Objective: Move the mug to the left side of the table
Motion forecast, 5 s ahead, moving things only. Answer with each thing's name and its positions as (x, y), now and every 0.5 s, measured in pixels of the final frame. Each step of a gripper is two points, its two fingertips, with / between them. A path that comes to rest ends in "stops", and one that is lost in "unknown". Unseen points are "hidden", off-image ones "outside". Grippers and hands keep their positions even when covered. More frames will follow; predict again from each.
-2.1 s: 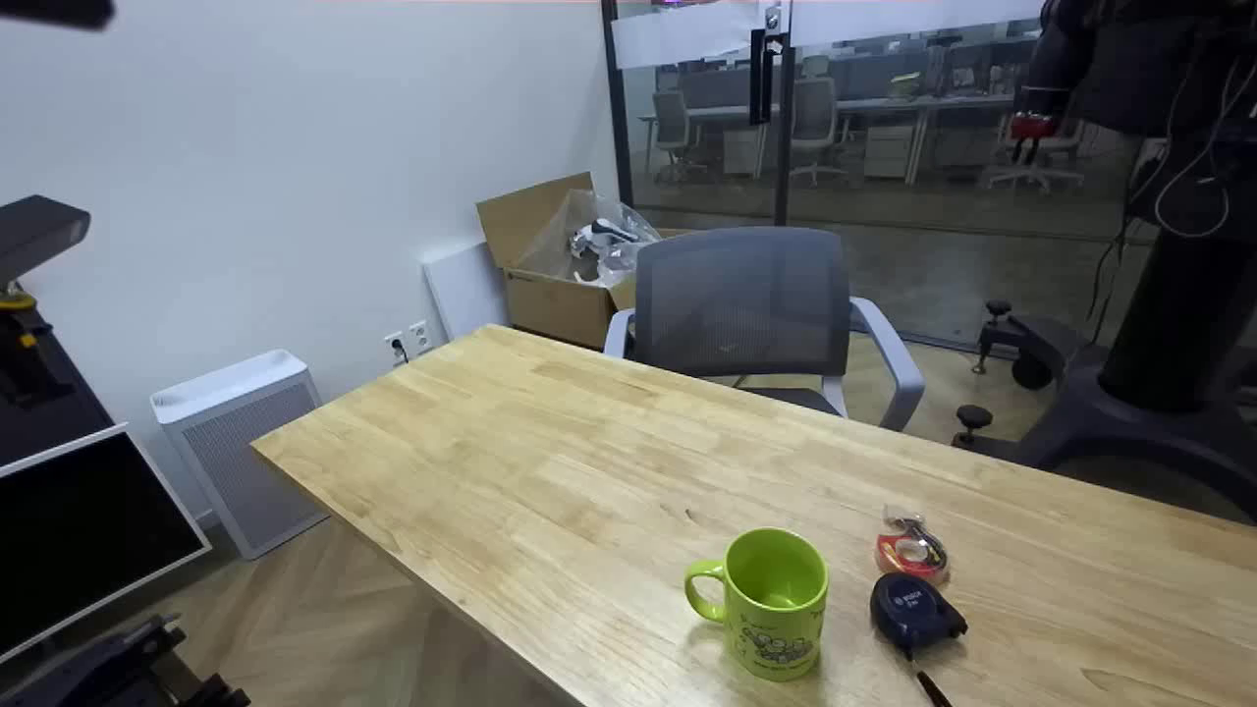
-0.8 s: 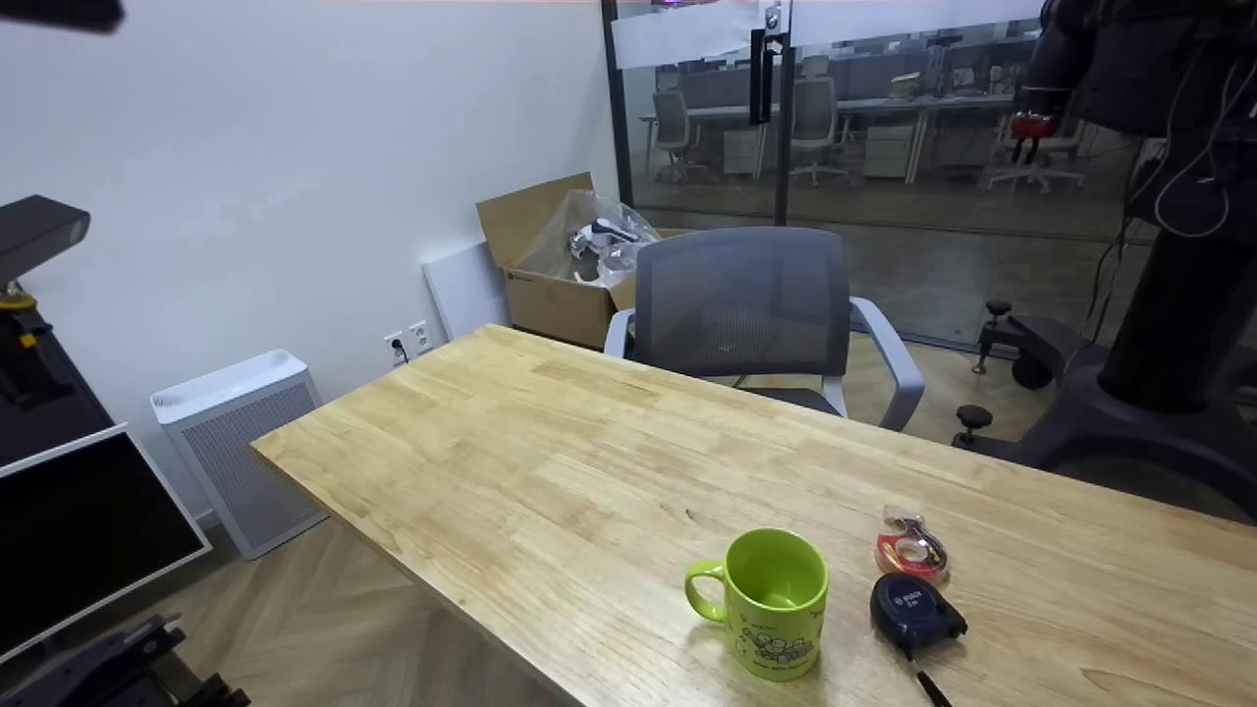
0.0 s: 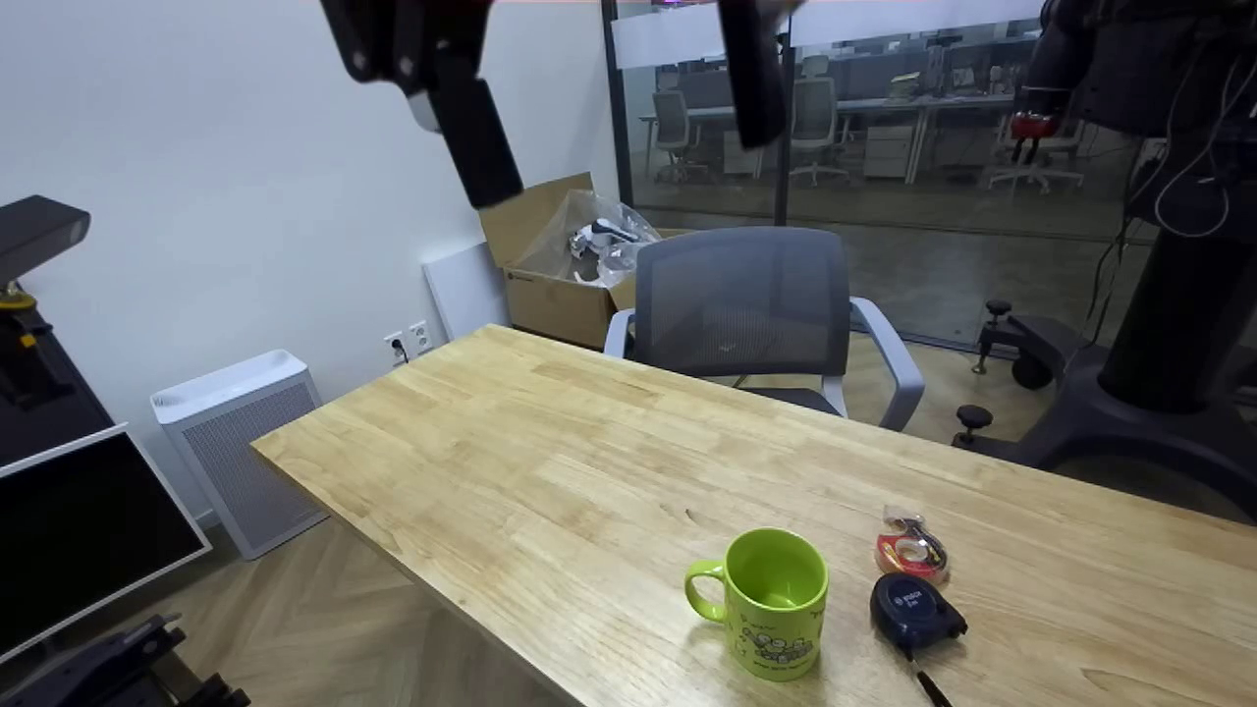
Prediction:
gripper: (760, 141)/(516, 196) (712, 391)/(538, 344) (865, 489)/(687, 428) (931, 510)/(742, 447) (929, 510)/(740, 447) (917, 526)/(751, 459) (938, 539)/(797, 476) (930, 547)/(806, 493) (908, 553)/(797, 502) (896, 593)/(790, 537) (893, 627)/(787, 564)

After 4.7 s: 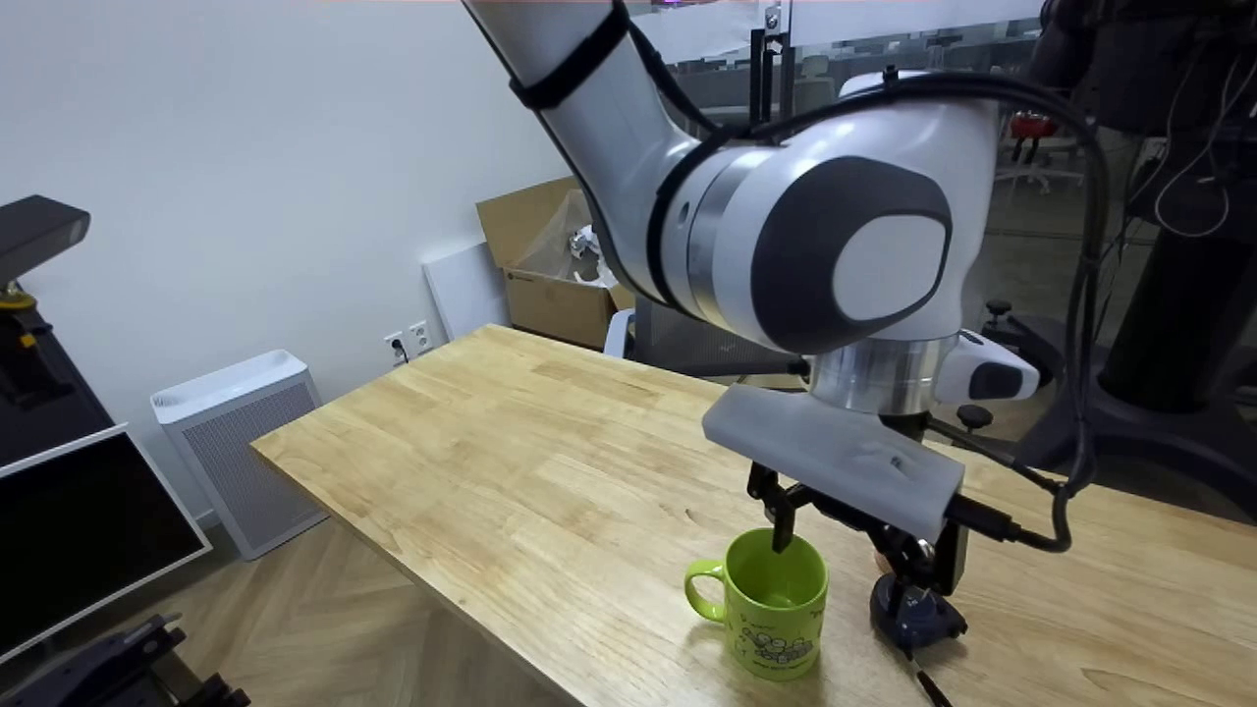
green mug: (764, 603) (764, 603) (764, 603) (789, 623) (815, 642) (826, 641) (783, 558) (739, 474) (691, 415) (646, 436) (636, 471)
gripper: (893, 608)/(787, 549) (898, 639)/(792, 572) (927, 681)/(815, 604) (926, 689)/(831, 624) (910, 693)/(870, 666) (907, 672)/(894, 664) (910, 527)/(898, 521) (850, 426)/(839, 423) (731, 400)/(723, 398) (687, 419)/(679, 417) (675, 468)/(668, 466)

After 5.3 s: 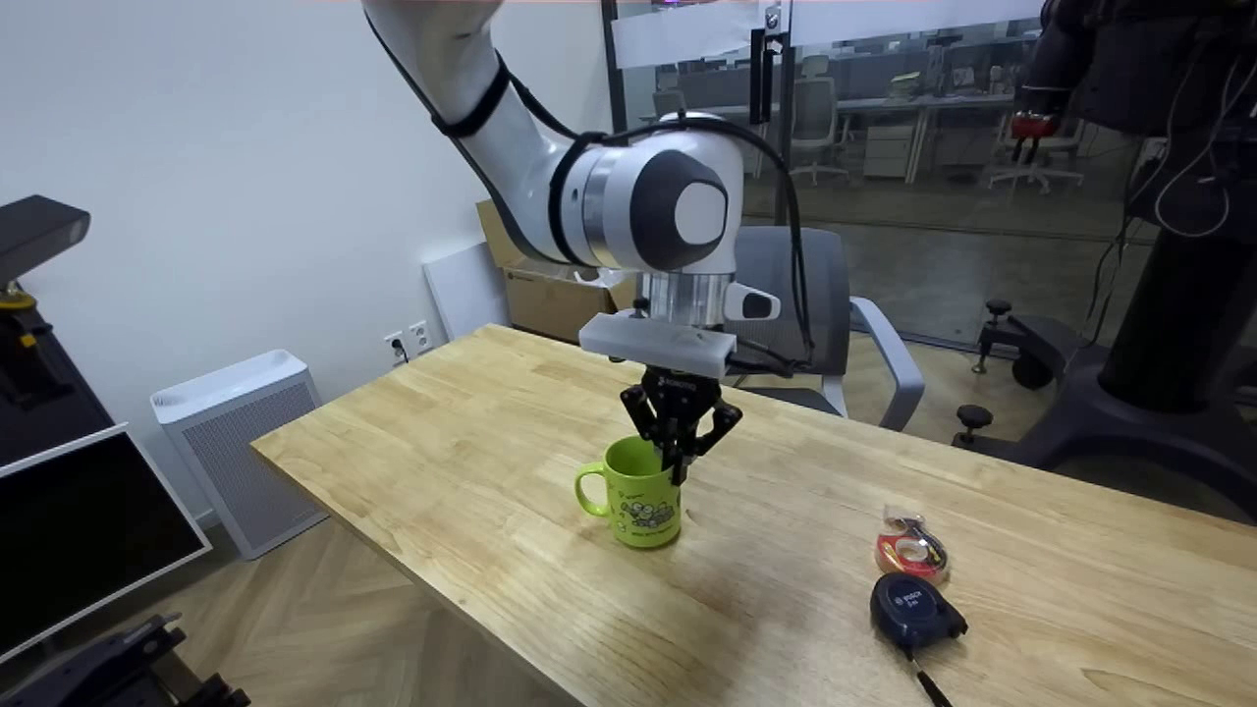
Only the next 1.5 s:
gripper: (678, 481)/(670, 479) (689, 485)/(674, 481) (731, 490)/(676, 476) (779, 397)/(695, 383)

